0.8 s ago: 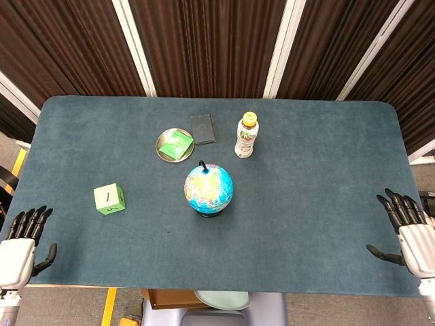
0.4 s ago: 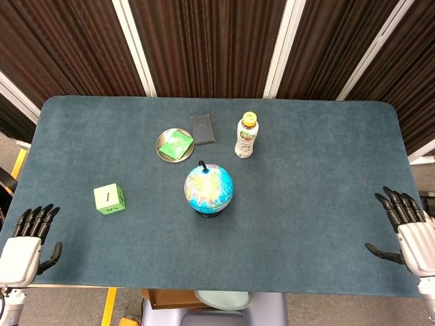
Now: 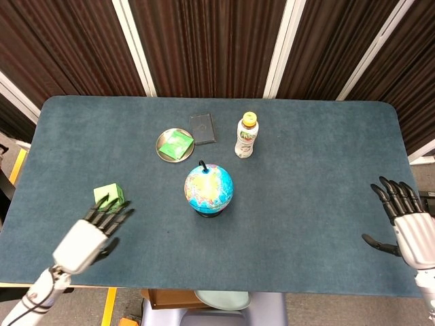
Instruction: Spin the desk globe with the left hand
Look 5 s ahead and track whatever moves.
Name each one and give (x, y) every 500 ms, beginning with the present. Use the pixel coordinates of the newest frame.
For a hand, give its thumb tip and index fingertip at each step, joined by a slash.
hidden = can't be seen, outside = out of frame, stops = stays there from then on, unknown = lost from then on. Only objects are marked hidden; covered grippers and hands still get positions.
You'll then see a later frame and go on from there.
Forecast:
left robot hand: (118, 238)/(134, 210) (184, 214)/(205, 183) (208, 205)/(230, 172) (216, 201)/(237, 166) (195, 199)/(216, 163) (200, 200)/(221, 164) (217, 204)/(239, 168) (201, 205)/(221, 169) (191, 210)/(209, 173) (226, 206)/(248, 169) (213, 206)/(234, 170)

